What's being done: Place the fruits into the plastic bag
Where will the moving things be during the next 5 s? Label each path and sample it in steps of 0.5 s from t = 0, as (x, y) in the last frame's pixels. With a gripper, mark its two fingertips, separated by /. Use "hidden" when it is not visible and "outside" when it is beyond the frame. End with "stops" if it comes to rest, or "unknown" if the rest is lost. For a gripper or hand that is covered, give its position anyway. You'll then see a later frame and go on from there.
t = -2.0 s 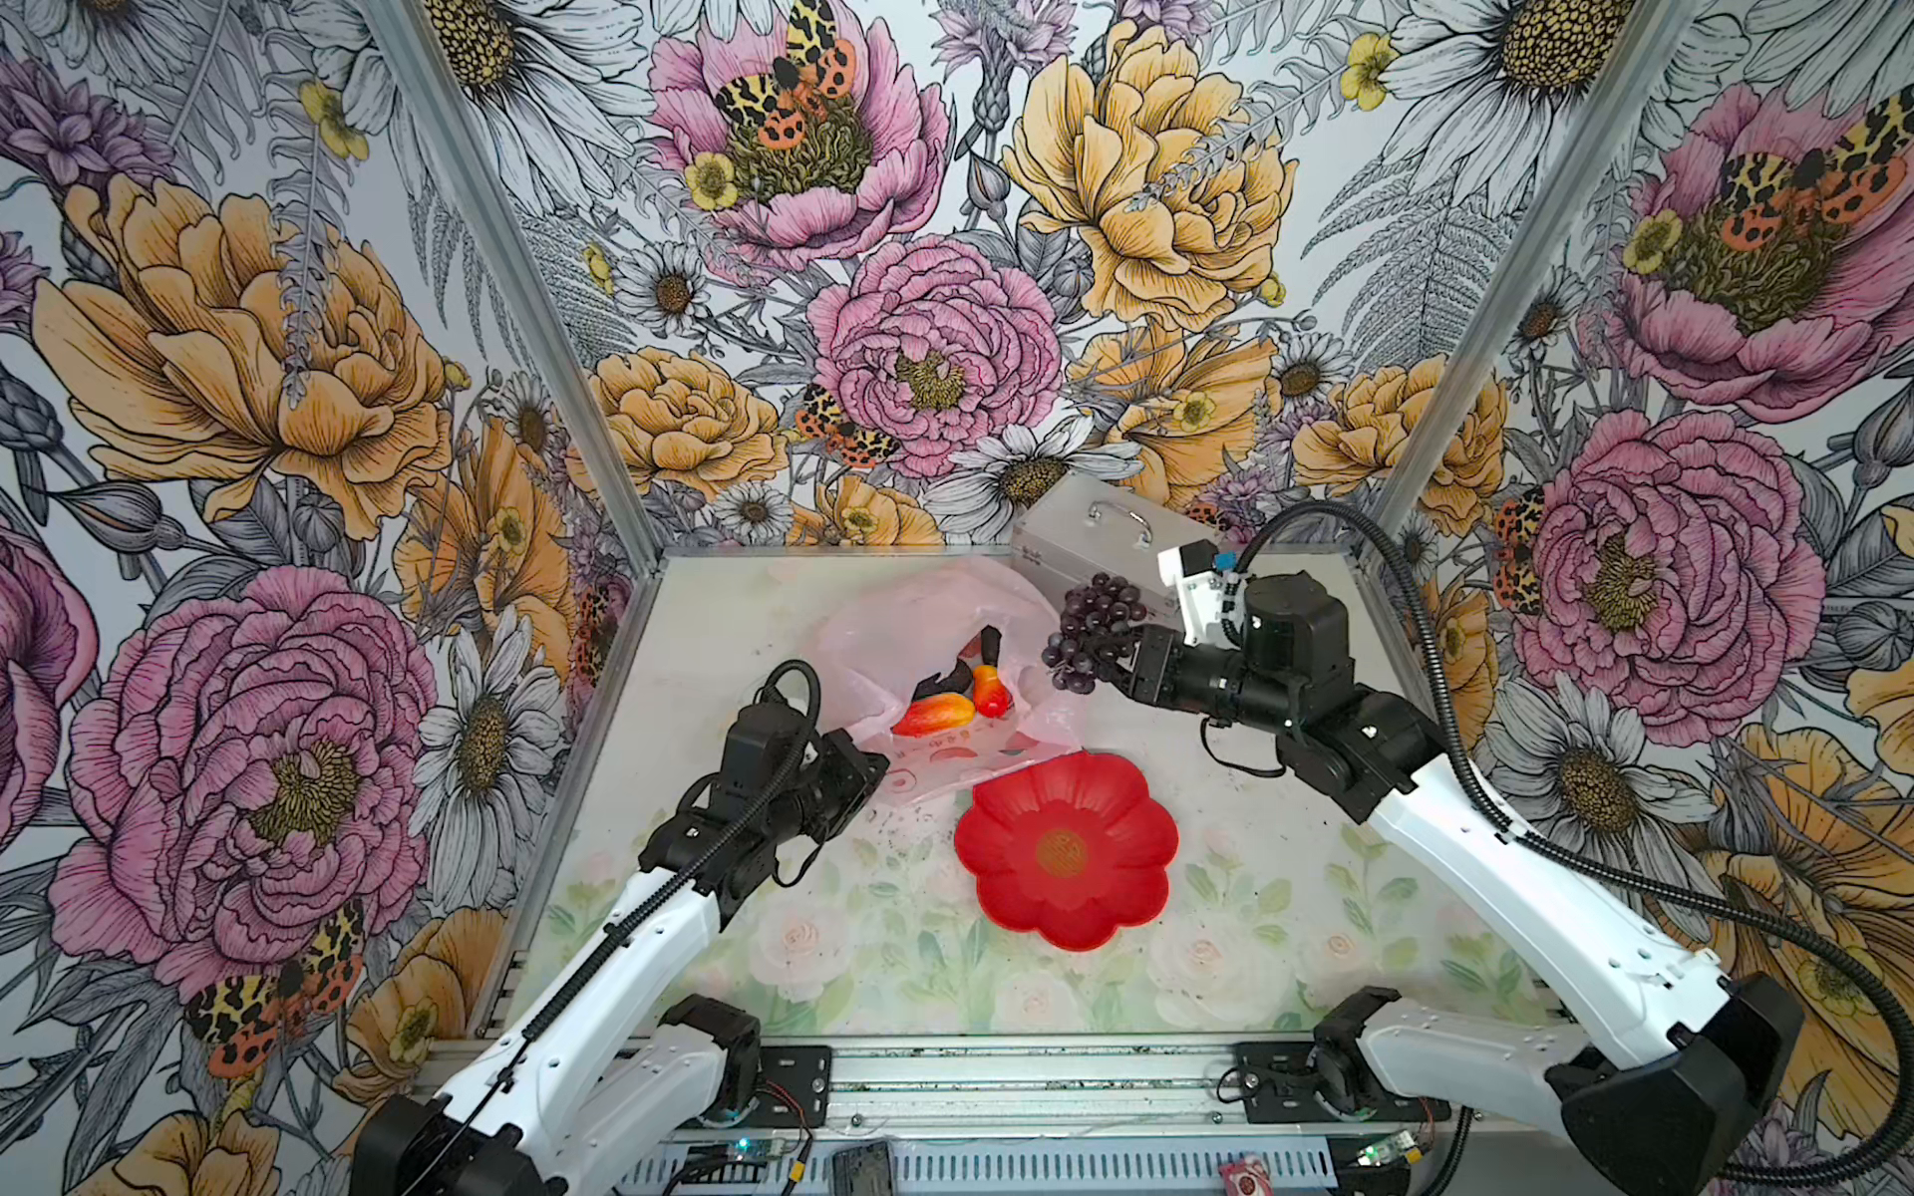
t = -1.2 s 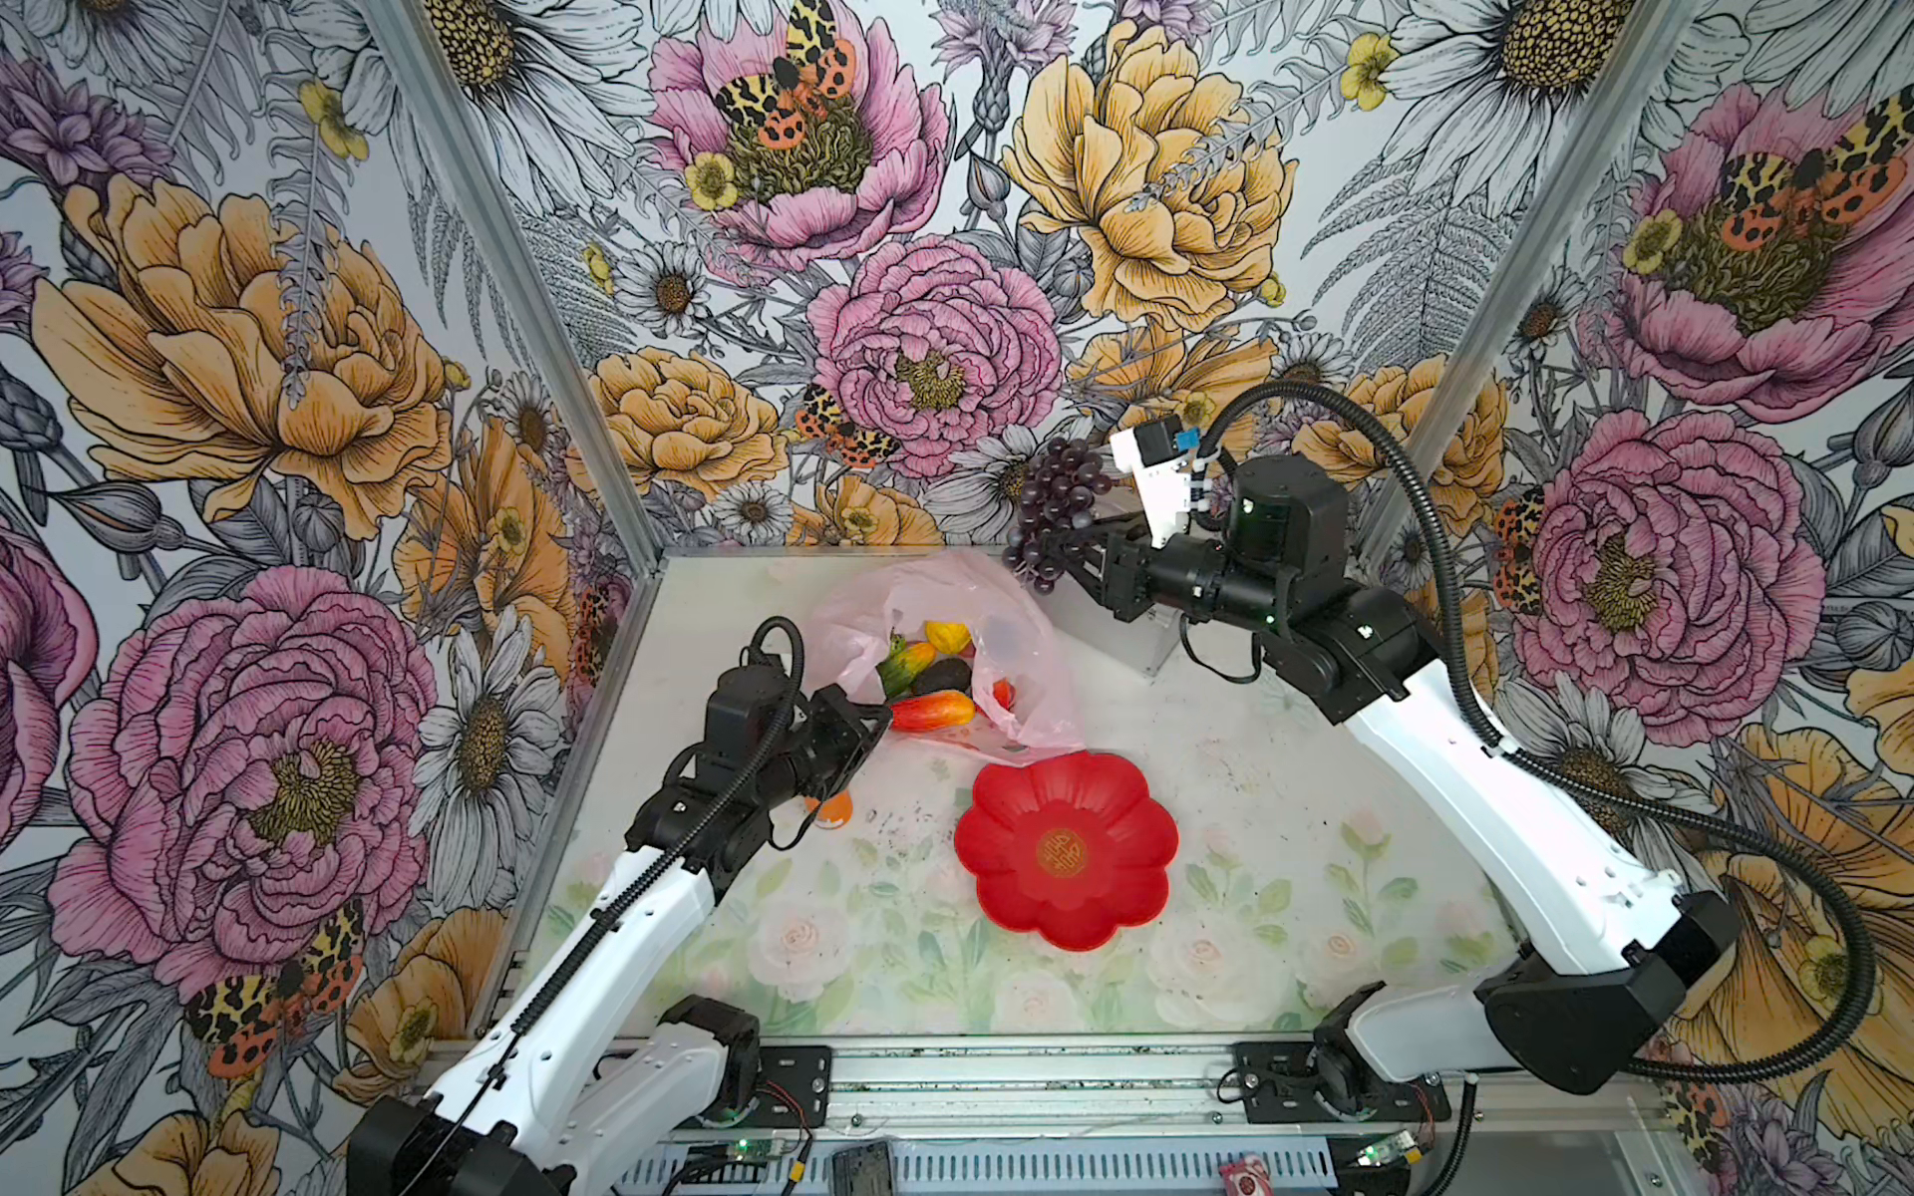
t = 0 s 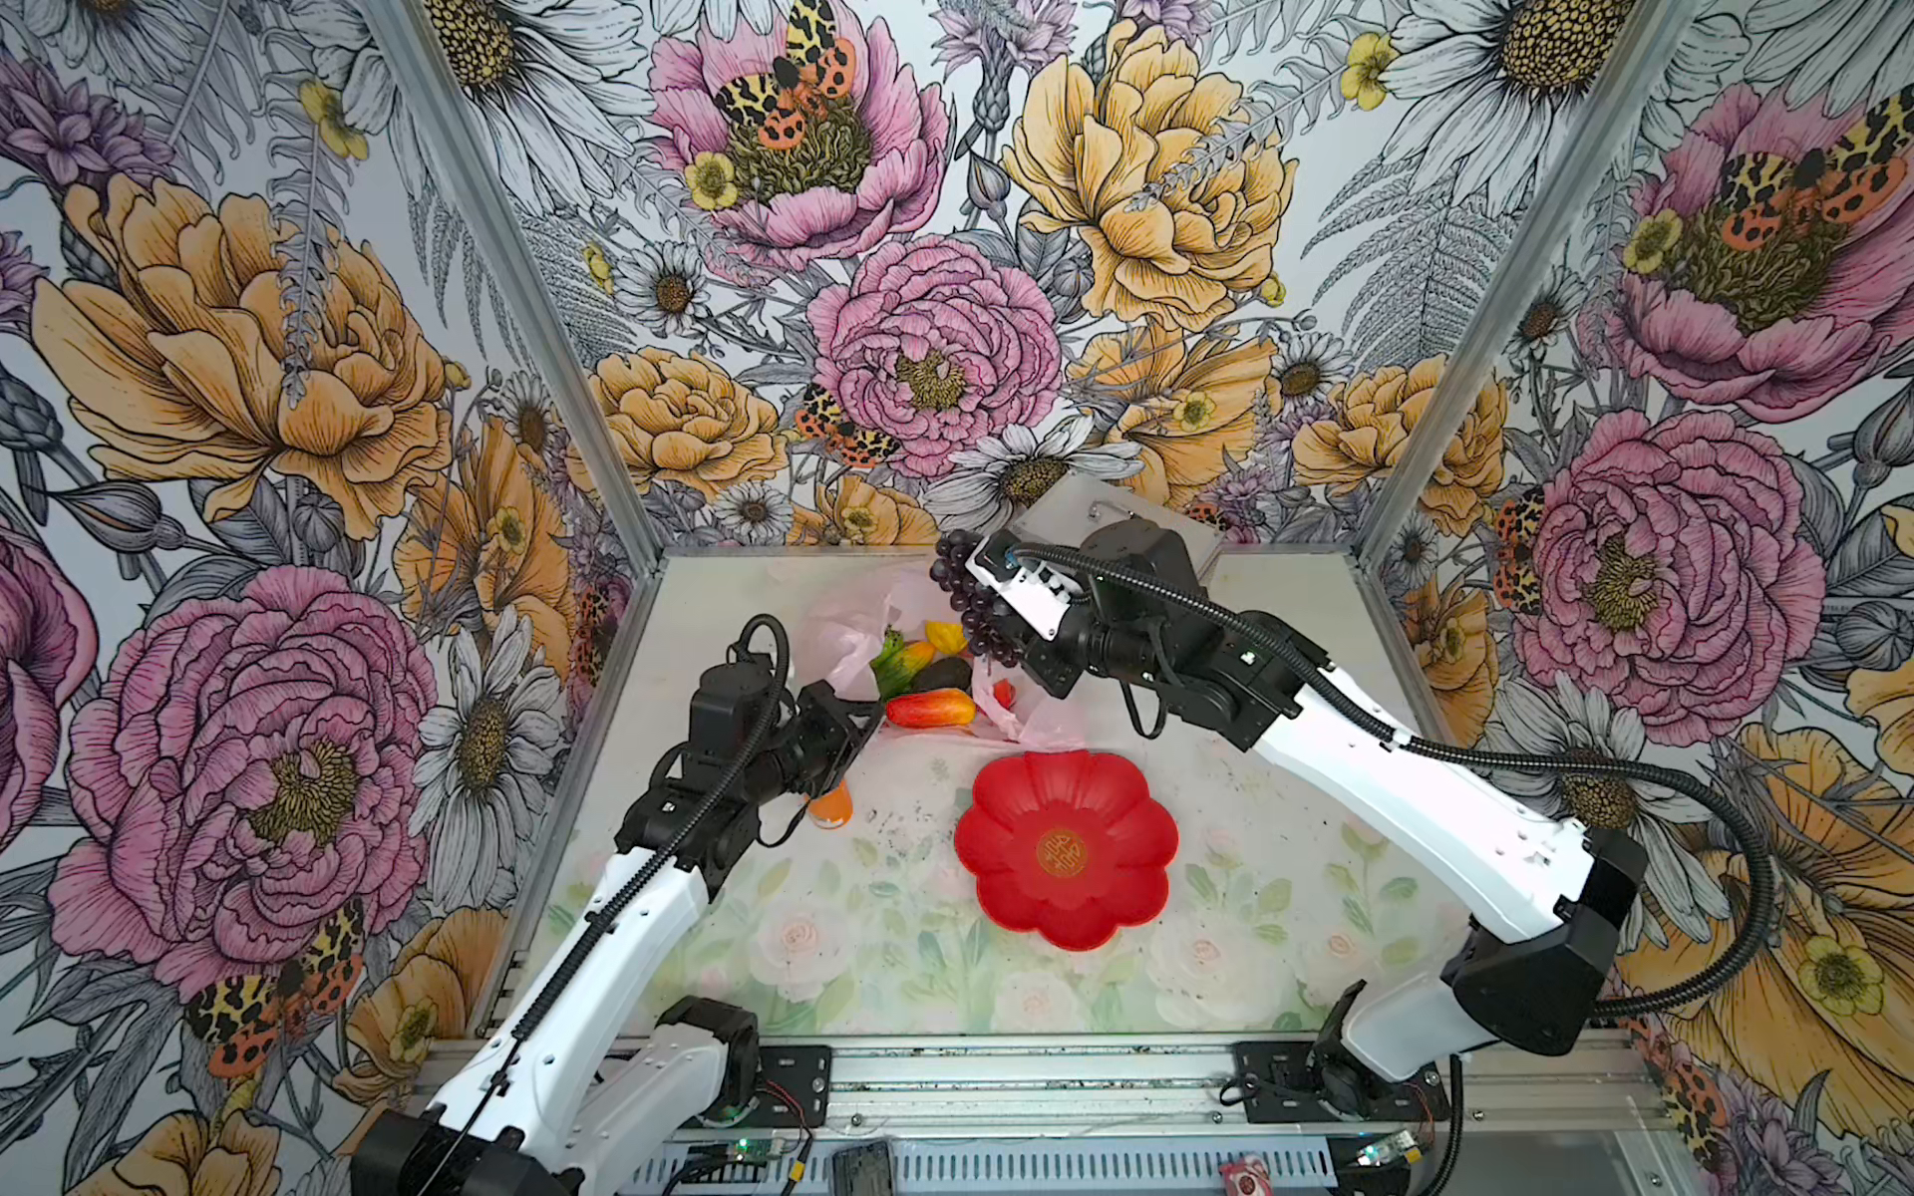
bunch of dark purple grapes: (978, 595) (960, 636) (943, 677) (918, 687) (891, 691) hidden hidden hidden hidden (894, 712) (894, 712)
robot's right gripper: (991, 625)/(1004, 606) (975, 665)/(984, 648) (969, 695)/(975, 681) (932, 699)/(937, 686) (888, 679)/(894, 670) (872, 668)/(878, 662) (870, 667)/(883, 659) (866, 663)/(900, 647) (857, 678)/(912, 652) (889, 652)/(945, 634) (926, 691)/(969, 683)

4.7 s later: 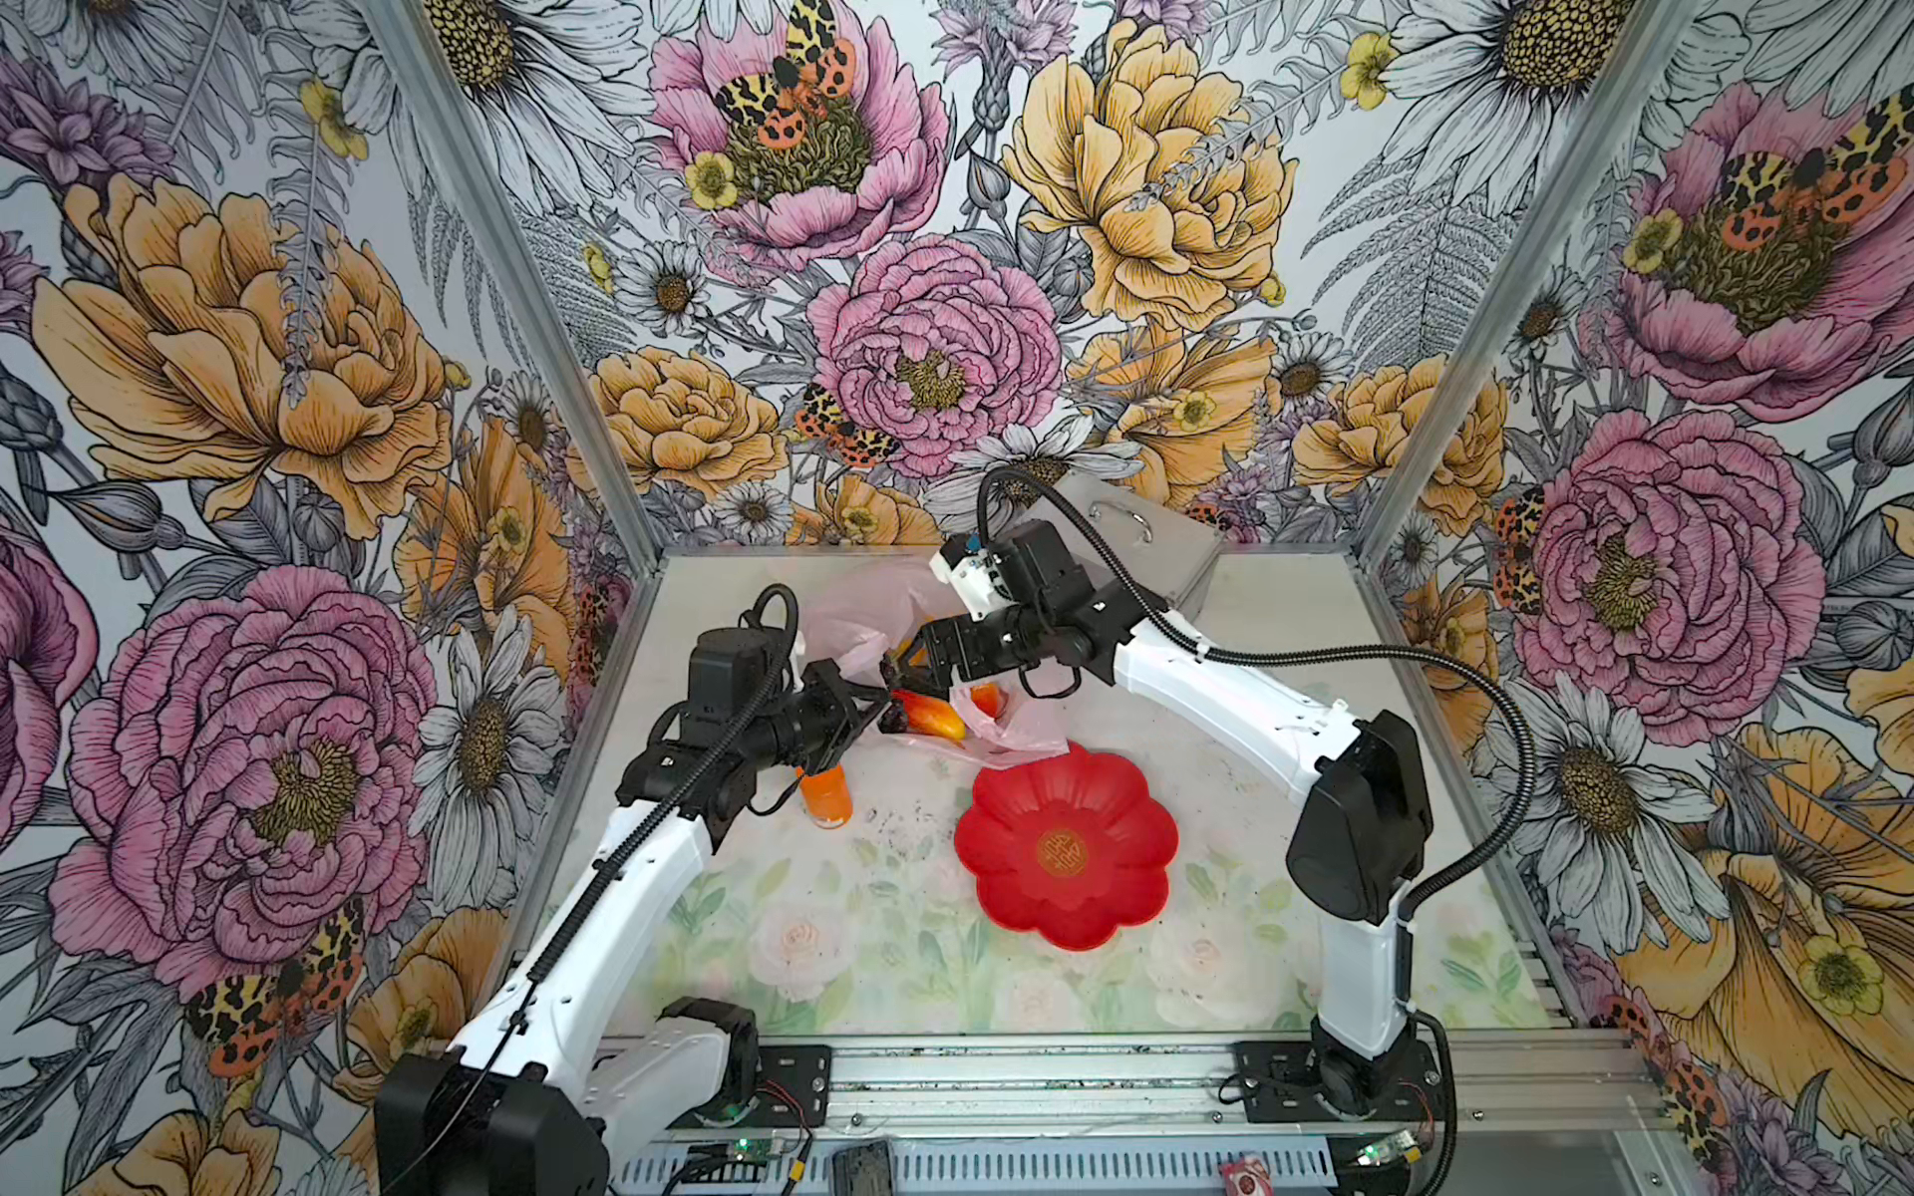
pink plastic bag: (930, 658) (930, 658) (930, 658) (929, 658) (927, 658) (923, 658) (918, 661) (912, 667) (905, 672) stops
yellow fruit: hidden hidden hidden (939, 641) (938, 644) (936, 652) hidden (903, 664) hidden hidden hidden
robot's right gripper: (899, 667)/(951, 654) (970, 683)/(1006, 687) (1028, 711)/(1065, 726) (974, 693)/(1012, 704) (956, 692)/(993, 702) (960, 712)/(1001, 716) (945, 732)/(984, 735) (920, 735)/(948, 743) (897, 723)/(913, 731) (878, 725)/(892, 733) (857, 749)/(860, 750)

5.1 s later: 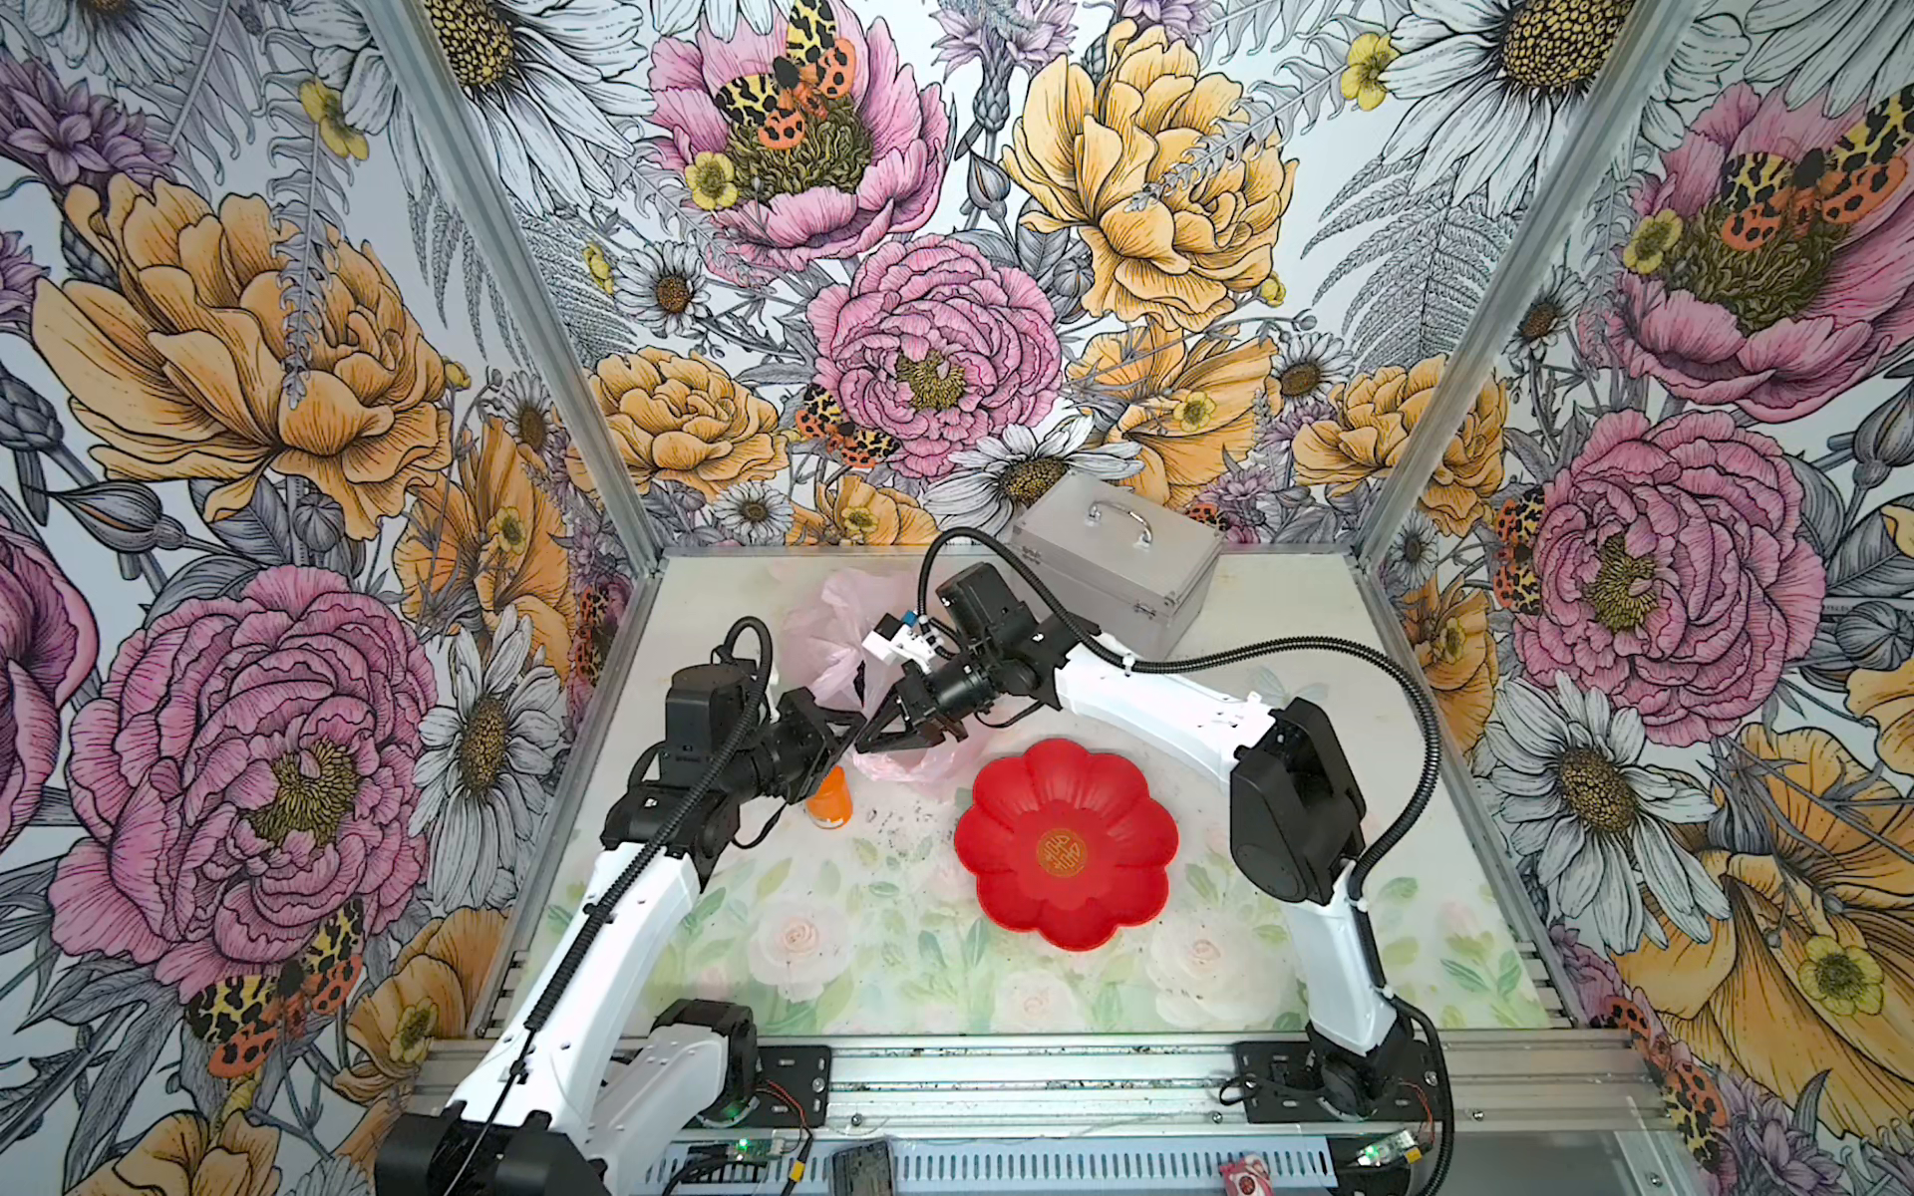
pink plastic bag: (891, 670) (894, 670) (899, 648) (906, 622) (921, 580) (958, 554) (959, 568) (992, 576) (1005, 614) (1014, 636) (1021, 653)
red-orange mango: hidden hidden hidden (918, 709) hidden hidden hidden hidden (1017, 658) hidden hidden
yellow fruit: hidden hidden hidden (939, 634) hidden hidden hidden hidden (1020, 628) hidden hidden
robot's left gripper: (864, 720)/(865, 720) (865, 720)/(865, 719) (859, 716)/(860, 716) (840, 643)/(840, 643) (835, 457)/(836, 456) (882, 480)/(883, 479) (900, 482)/(900, 481) (921, 520)/(922, 519) (1032, 559)/(1033, 559) (1048, 615)/(1049, 615) (1034, 751)/(1035, 751)
robot's right gripper: (857, 749)/(858, 749) (888, 744)/(889, 745) (957, 668)/(958, 669) (955, 489)/(956, 489) (987, 382)/(987, 383) (997, 369)/(998, 370) (996, 399)/(997, 399) (992, 432)/(993, 433) (1002, 482)/(1003, 482) (1026, 467)/(1027, 467) (972, 567)/(973, 568)

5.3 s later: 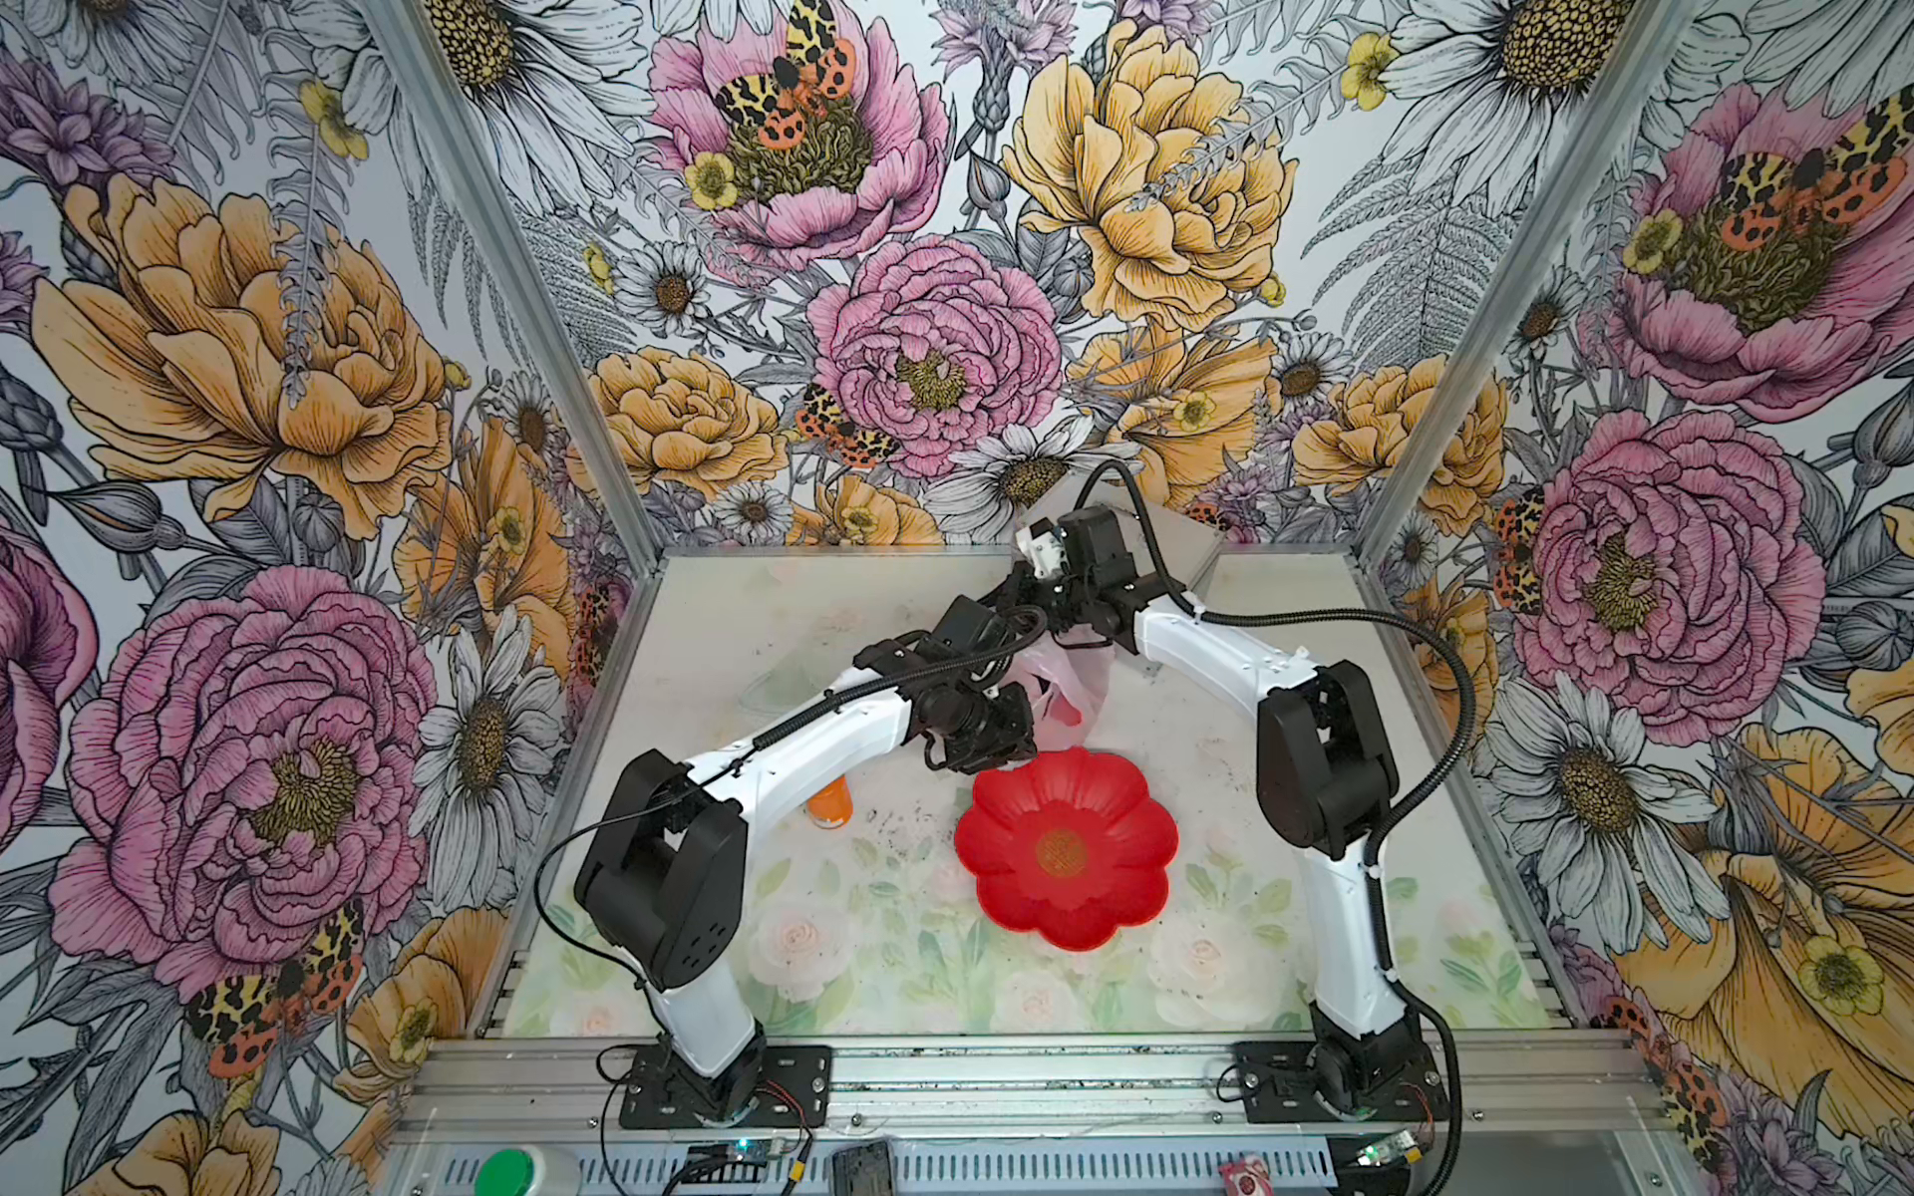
robot's left gripper: (1031, 754)/(1036, 751) (1001, 726)/(1044, 705) (950, 683)/(996, 652) (844, 633)/(895, 590) (745, 660)/(801, 610) (633, 752)/(706, 699) (611, 774)/(689, 718) (613, 760)/(685, 706) (637, 745)/(707, 700) (698, 706)/(773, 687) (699, 708)/(773, 691)
robot's right gripper: (974, 607)/(975, 608) (986, 587)/(1003, 602) (1030, 556)/(1052, 576) (1106, 530)/(1144, 560) (1180, 556)/(1236, 576) (1257, 608)/(1333, 627) (1276, 676)/(1354, 694) (1267, 677)/(1343, 693) (1248, 698)/(1322, 707) stops

